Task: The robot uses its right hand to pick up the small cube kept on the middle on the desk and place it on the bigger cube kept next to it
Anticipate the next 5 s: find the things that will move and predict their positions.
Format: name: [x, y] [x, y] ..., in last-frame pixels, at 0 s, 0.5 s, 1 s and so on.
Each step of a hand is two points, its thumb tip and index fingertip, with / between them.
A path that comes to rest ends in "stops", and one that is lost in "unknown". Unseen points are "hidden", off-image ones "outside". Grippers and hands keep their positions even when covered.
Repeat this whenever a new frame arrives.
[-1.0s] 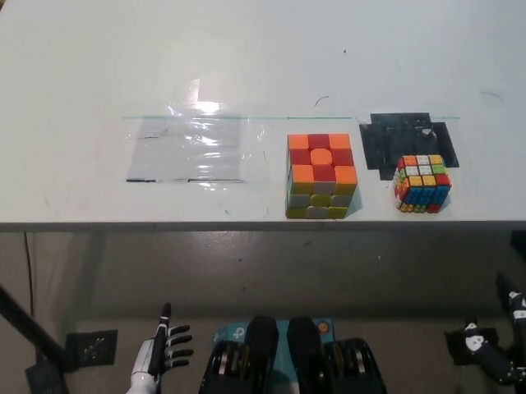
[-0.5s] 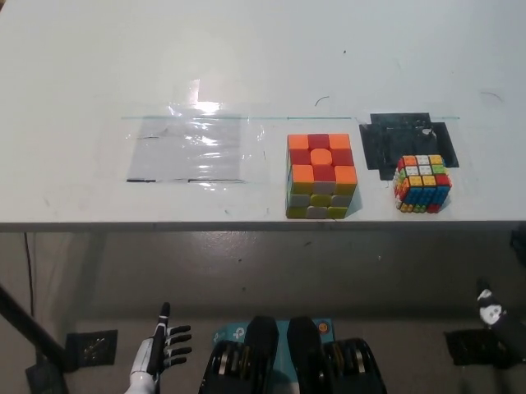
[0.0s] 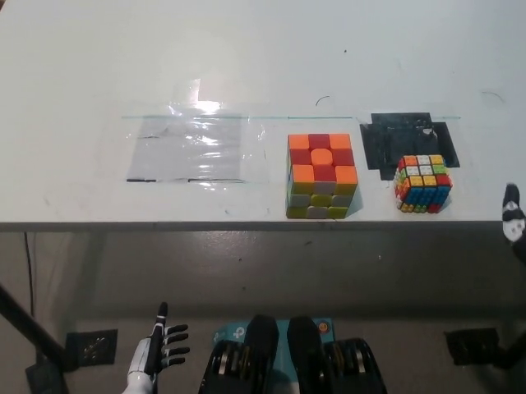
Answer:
small Rubik's cube: [422, 184] [422, 184] [422, 184] [422, 184] [422, 184] [421, 182] [417, 181] [425, 176] [413, 178] [405, 181] [403, 178]
left robot hand: [164, 304]/[187, 327] [163, 300]/[185, 323] [164, 301]/[187, 325] [165, 299]/[187, 322] [165, 294]/[186, 316] [164, 291]/[184, 313] [167, 284]/[187, 305] [166, 282]/[187, 304] [167, 277]/[189, 300] stops
right robot hand: [511, 185]/[524, 144] [457, 176]/[496, 101] [408, 180]/[432, 108] [374, 194]/[390, 125] [389, 191]/[391, 127] [384, 173]/[390, 121] [380, 189]/[381, 124] [399, 177]/[404, 124] [383, 180]/[388, 124] [373, 183]/[380, 155] [372, 176]/[381, 161]

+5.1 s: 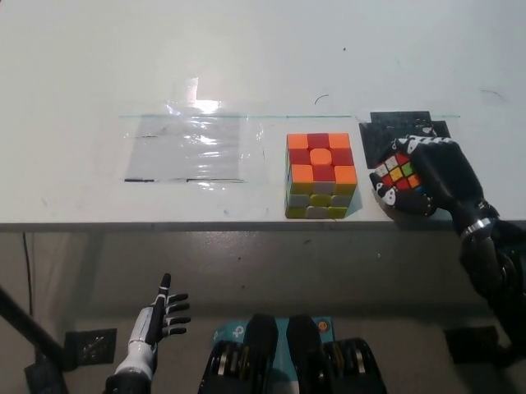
small Rubik's cube: [403, 177] [402, 162] [391, 113] [365, 115] [331, 136] [330, 144] [334, 148] stops
left robot hand: [167, 274]/[187, 296] [167, 274]/[186, 295] [166, 276]/[187, 297] [165, 278]/[186, 301] [165, 280]/[187, 303] [165, 282]/[186, 305] [164, 282]/[182, 302] [164, 282]/[182, 304] [163, 284]/[183, 307] [162, 289]/[184, 314] [159, 290]/[181, 314]
right robot hand: [372, 175]/[381, 159] [372, 162]/[381, 142] [358, 110]/[366, 91] [326, 111]/[337, 101] [294, 133]/[304, 123] [290, 141]/[301, 111] [284, 157]/[279, 100] [278, 177]/[268, 89] [281, 182]/[271, 81] [294, 185]/[291, 62] [410, 267]/[455, 148]

